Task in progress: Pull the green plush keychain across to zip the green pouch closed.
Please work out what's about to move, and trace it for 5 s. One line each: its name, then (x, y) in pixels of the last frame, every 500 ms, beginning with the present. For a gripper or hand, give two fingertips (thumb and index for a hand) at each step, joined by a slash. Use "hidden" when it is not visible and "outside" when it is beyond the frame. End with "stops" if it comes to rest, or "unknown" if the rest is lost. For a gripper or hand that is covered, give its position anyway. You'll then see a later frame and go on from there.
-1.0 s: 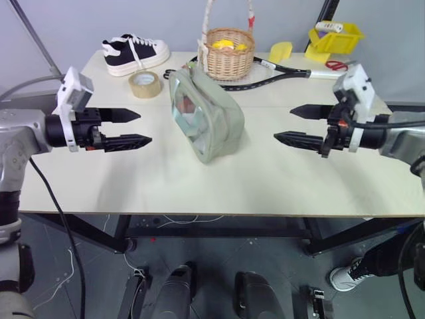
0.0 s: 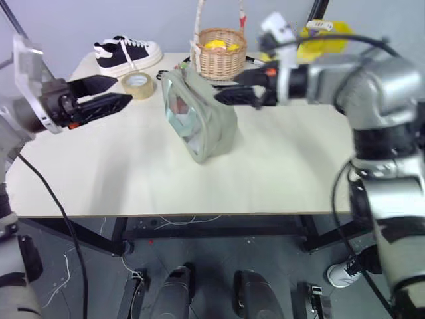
green zippered pouch: (199, 114) (197, 118) (199, 122) (205, 138) (215, 145) (221, 146) (222, 145) (225, 145) stops
green plush keychain: (183, 67) hidden hidden (149, 121) (159, 124) (163, 126) (165, 126) (168, 125) (170, 121) (169, 121) (174, 107)
left gripper: (118, 80)/(133, 97) (120, 83)/(134, 101) (121, 86)/(136, 105) (127, 91)/(141, 110) (134, 95)/(148, 114) (138, 98)/(152, 118) (142, 105)/(155, 124) (151, 121)/(163, 139) (156, 116)/(168, 127) (171, 118)/(176, 124) (171, 103)/(173, 106)
right gripper: (232, 79)/(214, 97) (216, 82)/(202, 95) (214, 88)/(206, 99) (226, 124)/(223, 132) (236, 132)/(234, 141) (248, 129)/(246, 142) (268, 118)/(267, 145) (274, 135)/(267, 144) stops

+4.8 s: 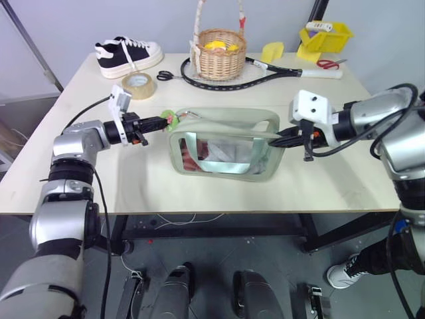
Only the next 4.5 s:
green zippered pouch: (227, 144) (226, 143) (225, 144) (225, 144) (226, 145) (229, 145) (230, 144) (232, 150) (230, 156) (230, 157)
green plush keychain: (169, 121) (181, 85) (208, 107) (219, 116) (220, 117) (221, 116) (247, 114) (320, 150) (298, 175) (295, 175)
left gripper: (167, 120)/(169, 123) (177, 78)/(179, 82) (175, 93)/(183, 108) (176, 126)/(182, 139) (179, 135)/(181, 141) (183, 137)/(184, 141) (184, 137)/(186, 141) (181, 140)/(183, 144) (180, 144)/(183, 147) (181, 148)/(183, 151)
right gripper: (275, 134)/(268, 144) (274, 134)/(268, 143) (273, 134)/(267, 143) (273, 134)/(267, 143) (270, 108)/(263, 139) (230, 107)/(224, 125) (244, 107)/(241, 114) (319, 146)/(315, 152) (293, 172)/(292, 178) (292, 159)/(290, 165)
human hand: outside outside outside outside outside outside outside (392, 115)/(388, 115) (406, 128)/(402, 126) (422, 131)/(418, 130)

